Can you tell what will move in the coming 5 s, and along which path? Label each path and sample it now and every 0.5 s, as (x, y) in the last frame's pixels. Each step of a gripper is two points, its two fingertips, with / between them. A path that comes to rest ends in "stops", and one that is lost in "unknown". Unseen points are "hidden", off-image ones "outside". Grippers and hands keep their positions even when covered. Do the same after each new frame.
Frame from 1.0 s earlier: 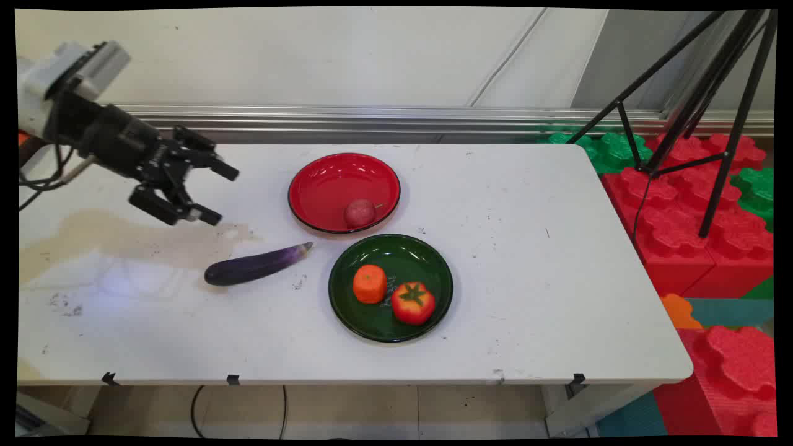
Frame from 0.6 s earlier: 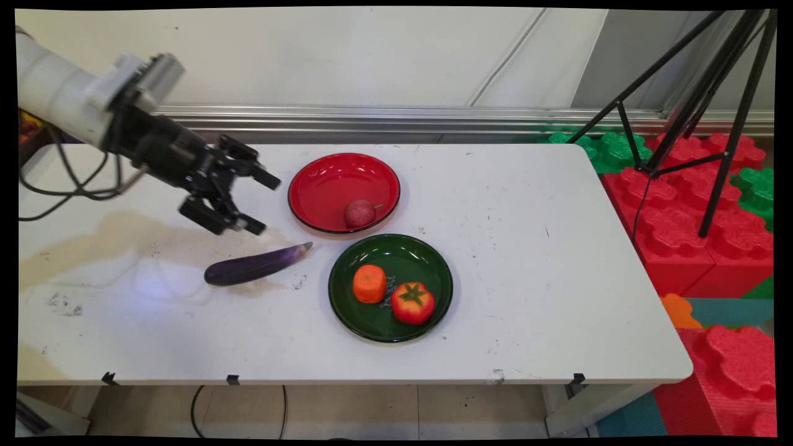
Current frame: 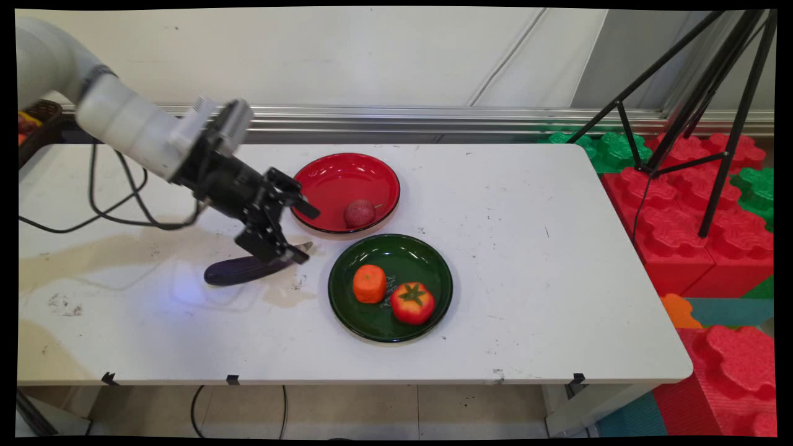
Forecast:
orange carrot piece: (369, 284) (369, 284) (369, 284) (369, 284) (370, 286) (373, 283) (372, 274) (366, 264) (349, 253) (313, 239) (275, 223)
black robot gripper: (316, 214)/(306, 259) (339, 239)/(331, 284) (356, 251)/(347, 294) (368, 258)/(361, 298) (375, 268)/(370, 298) (379, 268)/(377, 294) (378, 260)/(375, 286) (372, 249)/(368, 276) (355, 237)/(350, 265) (321, 223)/(313, 251) (283, 207)/(274, 235)

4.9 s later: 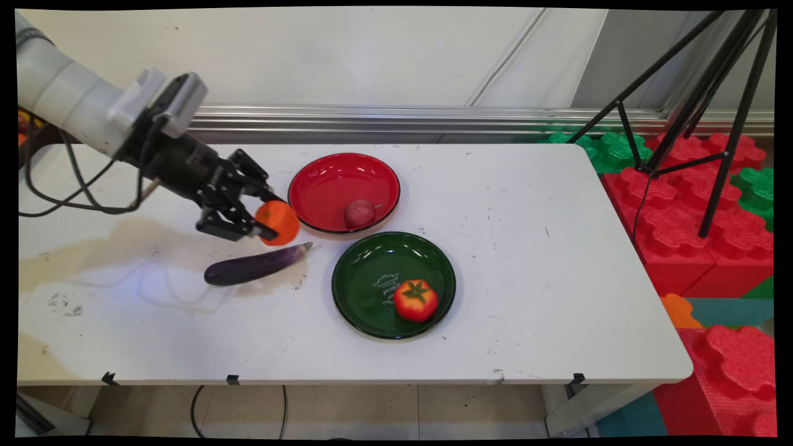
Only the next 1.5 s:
orange carrot piece: (276, 223) (265, 222) (254, 221) (244, 221)
black robot gripper: (285, 207)/(275, 235) (274, 207)/(265, 234) (262, 208)/(255, 232) (252, 208)/(245, 230)

